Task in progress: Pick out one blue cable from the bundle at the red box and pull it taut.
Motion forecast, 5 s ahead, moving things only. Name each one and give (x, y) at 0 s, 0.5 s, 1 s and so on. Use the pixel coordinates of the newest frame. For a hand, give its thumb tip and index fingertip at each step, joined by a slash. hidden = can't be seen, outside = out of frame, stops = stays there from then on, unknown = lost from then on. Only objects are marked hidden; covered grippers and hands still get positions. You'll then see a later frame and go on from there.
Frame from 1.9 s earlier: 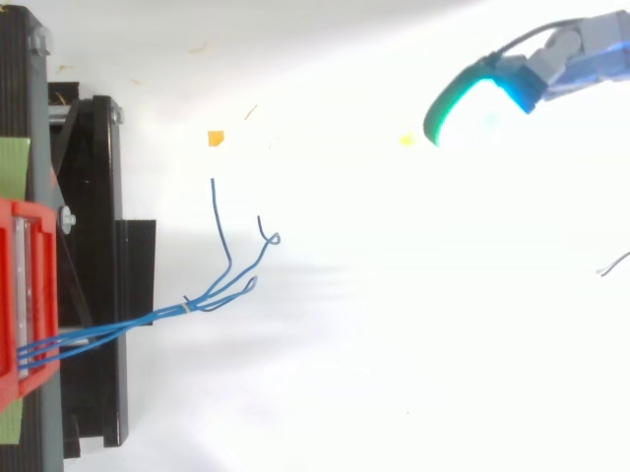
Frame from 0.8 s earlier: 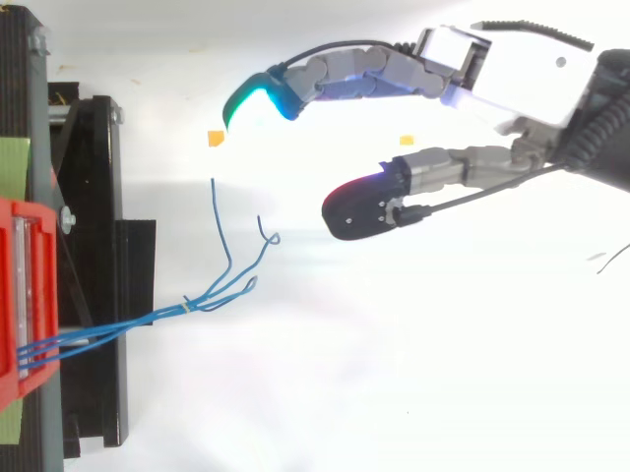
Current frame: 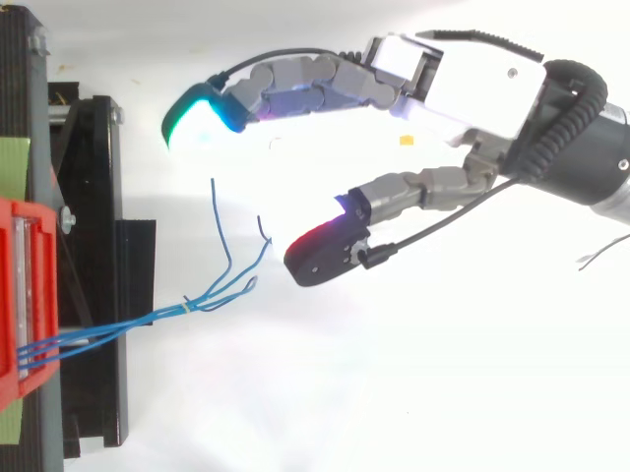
blue cable: (159, 315) (159, 315) (159, 315) (159, 318) (158, 322) (158, 325) (162, 332) (165, 344) (165, 352) (164, 360) (164, 362)
blue cable: (156, 313) (156, 313) (156, 314) (156, 317) (156, 320) (156, 323) (162, 329) (170, 341) (172, 348) (172, 358) (172, 360)
blue cable: (169, 313) (169, 313) (169, 314) (169, 317) (169, 320) (170, 323) (177, 330) (187, 341) (188, 349) (184, 358) (183, 361)
robot hand with glowing fingertips: (277, 256)/(180, 166) (256, 320)/(159, 241) (244, 363)/(148, 291) (246, 375)/(150, 307) (247, 389)/(148, 326) (239, 388)/(153, 337) (231, 387)/(166, 349) (227, 387)/(188, 364) (231, 391)/(195, 372) (220, 372)/(198, 379) (221, 376)/(199, 382)

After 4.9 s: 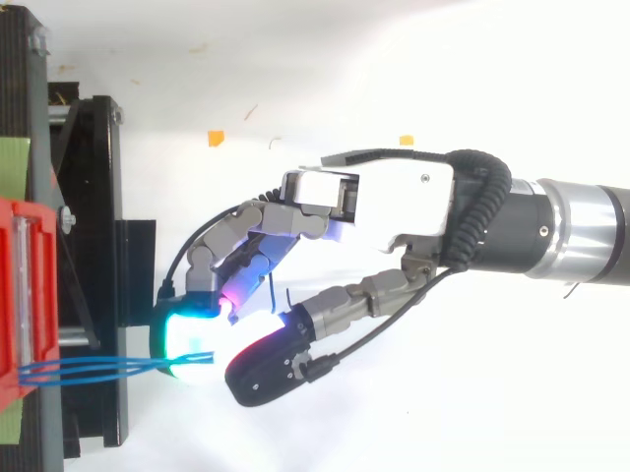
robot hand with glowing fingertips: (220, 375)/(199, 382) (225, 384)/(198, 382) (229, 393)/(198, 382) (229, 398)/(196, 382) (238, 412)/(202, 382) (239, 413)/(204, 382) (229, 402)/(197, 383) (225, 398)/(196, 383) (228, 403)/(201, 383) (233, 411)/(206, 384) (240, 418)/(209, 384)

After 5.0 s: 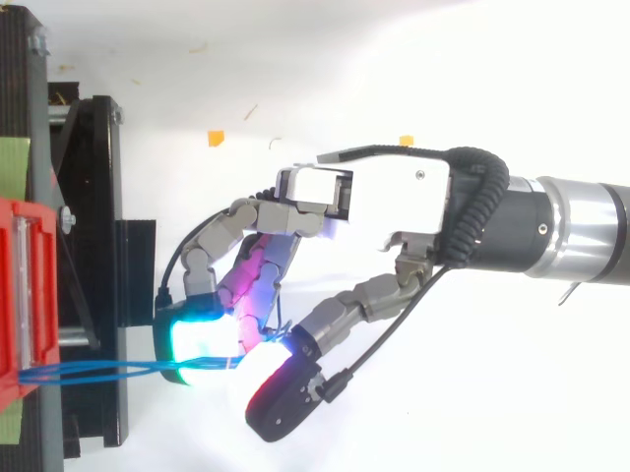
robot hand with glowing fingertips: (240, 418)/(209, 384) (254, 433)/(211, 387) (250, 422)/(202, 386) (236, 412)/(205, 386) (244, 419)/(210, 386) (251, 426)/(215, 385) (250, 429)/(204, 385) (232, 408)/(194, 385) (233, 411)/(198, 385) (239, 418)/(206, 385) (248, 427)/(194, 392)

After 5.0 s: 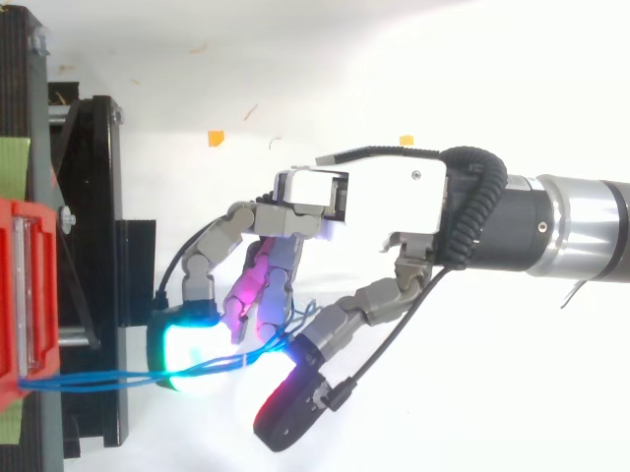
blue cable: (165, 375) (163, 365) (162, 366) (162, 366) (159, 373) (158, 373) (156, 373) (152, 379) (143, 391) (137, 396) (130, 402)
blue cable: (181, 372) (181, 360) (185, 357) (187, 357) (190, 361) (188, 360) (187, 359) (186, 356) (187, 354) (186, 357) (185, 361)
blue cable: (189, 373) (188, 361) (191, 358) (194, 358) (192, 362) (192, 360) (193, 358) (194, 358) (195, 361) (192, 366) (189, 372)
robot hand with glowing fingertips: (248, 427)/(194, 392) (237, 408)/(187, 382) (226, 398)/(193, 381) (228, 402)/(200, 381) (241, 418)/(207, 383) (235, 412)/(206, 383) (228, 406)/(204, 382) (232, 410)/(211, 381) (242, 419)/(219, 382) (241, 414)/(213, 385) (240, 409)/(207, 389)

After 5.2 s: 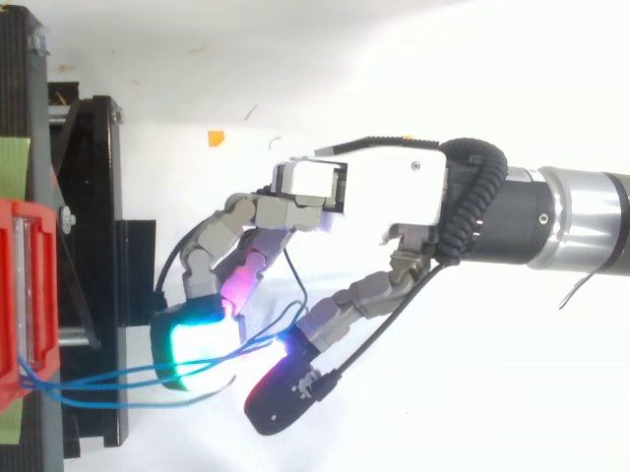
blue cable: (128, 404) (93, 424) (103, 413) (112, 411) (107, 410) (104, 410) (101, 411) (99, 411) (99, 411) (100, 407) (99, 404)
robot hand with glowing fingertips: (239, 407)/(205, 390) (248, 424)/(189, 391) (243, 416)/(181, 389) (228, 399)/(179, 389) (226, 400)/(186, 388) (219, 392)/(185, 388) (211, 382)/(183, 389) (213, 382)/(182, 390) (222, 389)/(183, 390) (220, 398)/(191, 388) (227, 407)/(192, 388)

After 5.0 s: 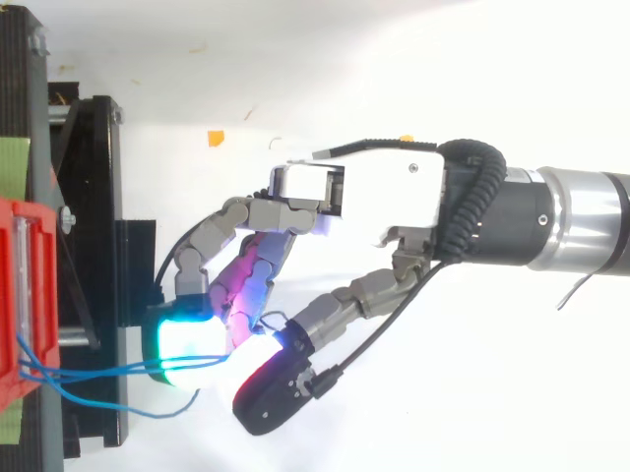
robot hand with glowing fingertips: (227, 407)/(192, 388) (234, 415)/(193, 389) (226, 402)/(192, 389) (219, 392)/(191, 389) (216, 390)/(191, 386) (224, 403)/(198, 386) (239, 420)/(205, 386) (214, 373)/(202, 387) (213, 378)/(205, 388) (221, 392)/(206, 389) (221, 394)/(200, 389)

